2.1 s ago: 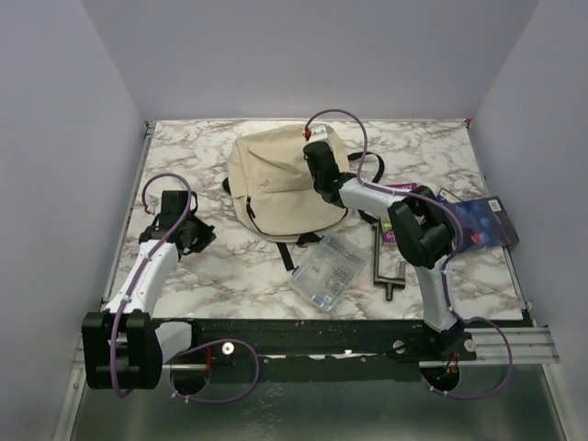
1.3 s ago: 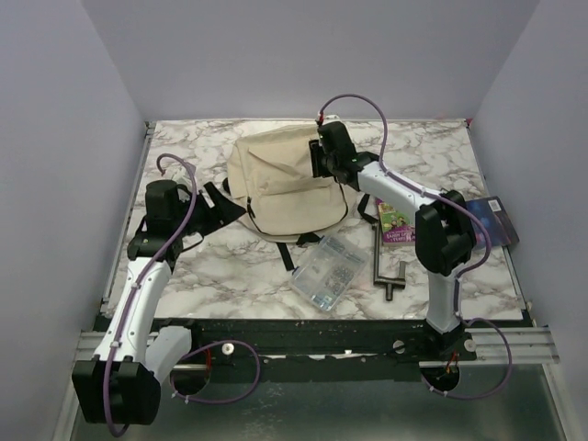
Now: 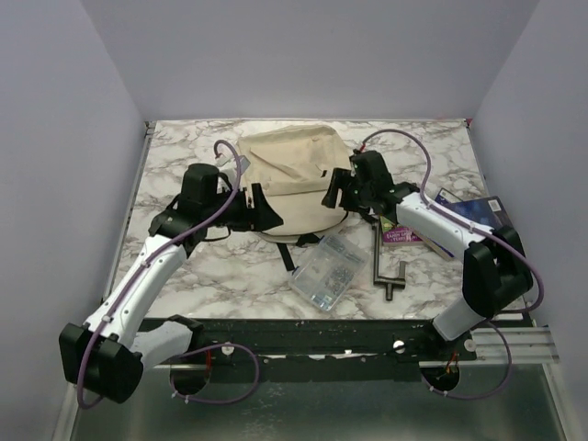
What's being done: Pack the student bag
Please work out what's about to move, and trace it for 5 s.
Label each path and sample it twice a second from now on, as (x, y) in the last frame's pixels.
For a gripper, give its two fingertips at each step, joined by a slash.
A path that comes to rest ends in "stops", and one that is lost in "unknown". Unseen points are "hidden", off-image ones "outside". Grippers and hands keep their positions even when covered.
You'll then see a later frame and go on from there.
beige backpack: (290, 184) (290, 184) (283, 176) (283, 176) (282, 176) (282, 176) (282, 176) (279, 179) (266, 189) (247, 215) (252, 204)
robot's left gripper: (263, 220)/(282, 221) (284, 204)/(304, 209) (259, 201)/(285, 209) (225, 202)/(244, 191) (210, 200)/(229, 187) (214, 200)/(234, 189) (216, 199)/(235, 188) (216, 201)/(235, 190) (200, 235)/(214, 219) (208, 254)/(219, 235) (210, 260)/(219, 238)
robot's right gripper: (325, 202)/(346, 206) (323, 213)/(338, 221) (310, 194)/(310, 194) (316, 200)/(323, 200) (249, 185)/(257, 186) (242, 200)/(247, 201) (234, 196)/(240, 198) (229, 203)/(233, 203) (228, 229)/(228, 229) (228, 263)/(228, 263) (225, 245)/(225, 245)

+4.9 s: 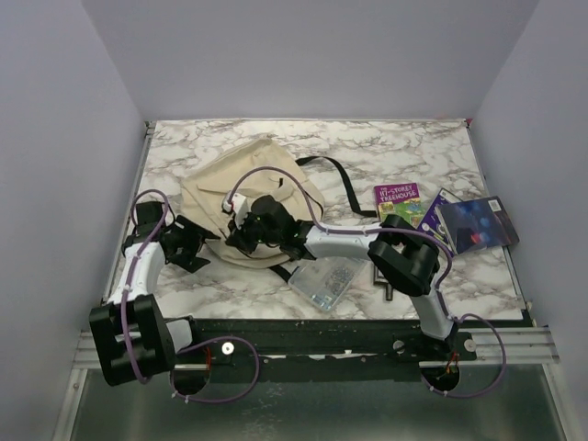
robot's left gripper: (209, 259)/(218, 237) (212, 258)/(220, 235) (221, 245)/(222, 242) (222, 239)/(222, 239) (223, 237)/(223, 237) (223, 238)/(223, 238) (221, 240)/(225, 234) (218, 246)/(226, 230) (218, 242)/(218, 241) (209, 237)/(210, 237) (210, 234)/(224, 222)
robot's right gripper: (226, 243)/(226, 243) (224, 255)/(224, 255) (221, 260)/(223, 255) (221, 246)/(229, 243) (224, 251)/(230, 251) (223, 253)/(228, 253) (228, 255)/(228, 255) (226, 251)/(226, 251) (253, 258)/(253, 258) (322, 241)/(322, 241) (307, 218)/(307, 218)

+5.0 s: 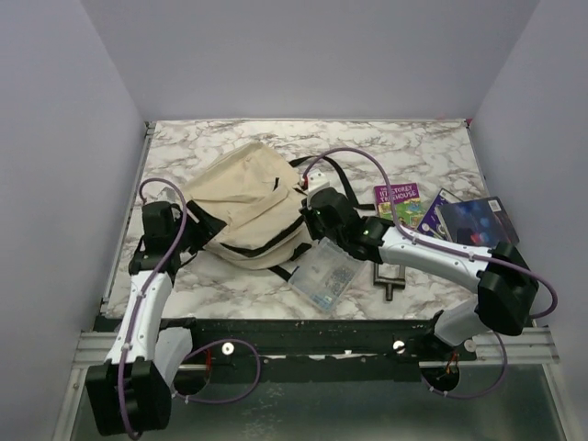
robot's left gripper: (211, 234)/(224, 222) (258, 226)/(273, 235) (285, 224)/(297, 236) (288, 224)/(288, 224) (271, 223)/(271, 223) (262, 229)/(262, 229) (270, 215)/(274, 217) (288, 218)/(310, 229) (288, 207)/(311, 219) (288, 212)/(310, 226) (287, 210)/(310, 224)
robot's right gripper: (307, 218)/(307, 218) (303, 221)/(303, 221) (303, 220)/(303, 220) (305, 220)/(305, 220) (326, 201)/(326, 201) (310, 183)/(310, 183) (310, 186)/(332, 182) (377, 207)/(402, 220) (451, 226)/(463, 253) (476, 233)/(478, 261) (479, 231)/(473, 254)

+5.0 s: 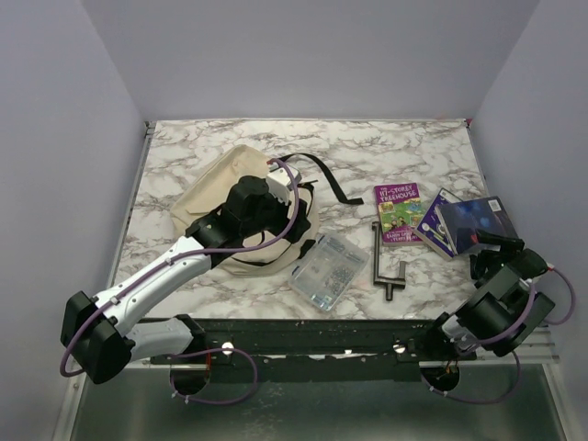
dark blue glossy book: (477, 223) (477, 223) (475, 216) (440, 199) (348, 184) (314, 195) (304, 197) (291, 172) (309, 177) (358, 182) (377, 196)
robot's left gripper: (287, 210)/(310, 225) (286, 209)/(309, 224) (286, 209)/(308, 224) (278, 205)/(302, 213) (276, 200)/(289, 192) (288, 194)/(291, 188) (284, 196)/(284, 193) (270, 175)/(269, 173) (279, 192)/(282, 187) (289, 224)/(318, 233) (279, 224)/(297, 231)
robot's right gripper: (479, 231)/(473, 255) (476, 237)/(471, 248) (474, 236)/(473, 238) (454, 210)/(454, 212) (374, 188)/(374, 190) (345, 201)/(344, 202) (338, 193)/(333, 206) (311, 199)/(308, 210) (315, 196)/(315, 199) (377, 204)/(381, 207) (379, 212)/(383, 214)

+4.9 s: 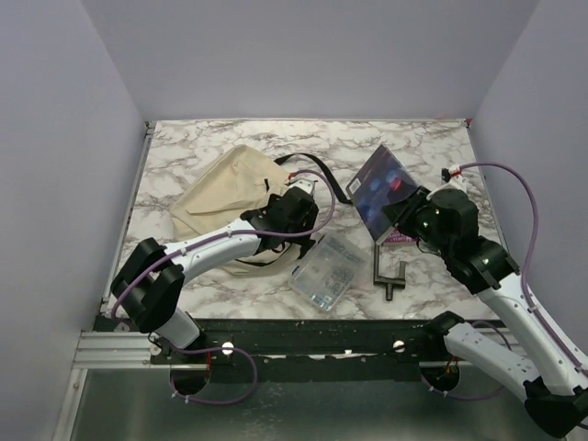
dark blue glossy book: (384, 192) (346, 214) (309, 236) hidden hidden hidden hidden hidden hidden hidden hidden
robot's left gripper: (279, 224)/(303, 233) (280, 220)/(281, 220) (264, 199)/(264, 199) (265, 187)/(265, 188) (269, 193)/(269, 193) (263, 190)/(263, 190) (262, 191)/(262, 191) (261, 190)/(261, 190) (260, 191)/(260, 191) (261, 192)/(261, 192) (267, 197)/(267, 197)
robot's right gripper: (385, 208)/(389, 210) (354, 235)/(358, 236) (323, 242)/(325, 245) (281, 227)/(282, 230) (259, 217)/(267, 228) (250, 222)/(253, 226) (260, 228)/(270, 240) (244, 218)/(260, 229) (276, 215)/(300, 217) (397, 206)/(417, 229) (428, 229)/(433, 257)

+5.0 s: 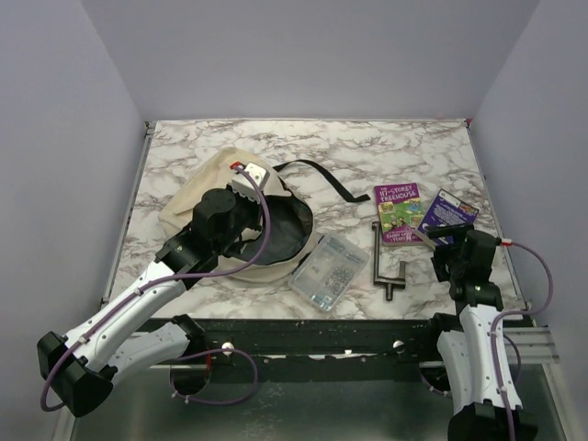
small violet paperback book: (447, 222) (447, 222) (447, 222) (450, 216) (443, 205) (436, 176) (369, 201) (302, 226) hidden hidden hidden
robot's right gripper: (428, 228)/(433, 257) (431, 235)/(427, 261) (439, 226)/(431, 249) (445, 227)/(438, 241) (439, 222)/(438, 225) (444, 173)/(446, 176) (349, 226)/(351, 227) (314, 240)/(316, 242) (281, 225)/(283, 227) (260, 210)/(268, 220) (302, 219)/(322, 222)

